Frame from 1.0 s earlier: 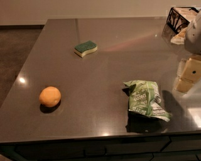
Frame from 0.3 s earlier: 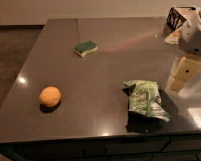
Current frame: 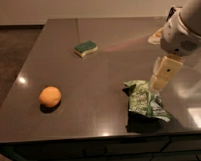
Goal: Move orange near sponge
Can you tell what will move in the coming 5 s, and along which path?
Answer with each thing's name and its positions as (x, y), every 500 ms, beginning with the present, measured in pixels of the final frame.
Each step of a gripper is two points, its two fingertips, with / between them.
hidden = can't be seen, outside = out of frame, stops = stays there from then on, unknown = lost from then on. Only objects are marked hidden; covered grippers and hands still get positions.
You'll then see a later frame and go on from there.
orange: (50, 97) (50, 97) (50, 97) (50, 97) (50, 97) (50, 97) (50, 97) (56, 90) (69, 74) (84, 60) (92, 53)
robot gripper: (154, 92)/(149, 41) (125, 94)/(122, 44) (97, 101)/(94, 52) (74, 111)/(72, 62) (59, 118)/(58, 70) (54, 118)/(53, 77) (52, 109)/(52, 89) (58, 100)/(58, 82) (69, 84)/(70, 67) (83, 69)/(85, 55) (89, 61)/(92, 48)

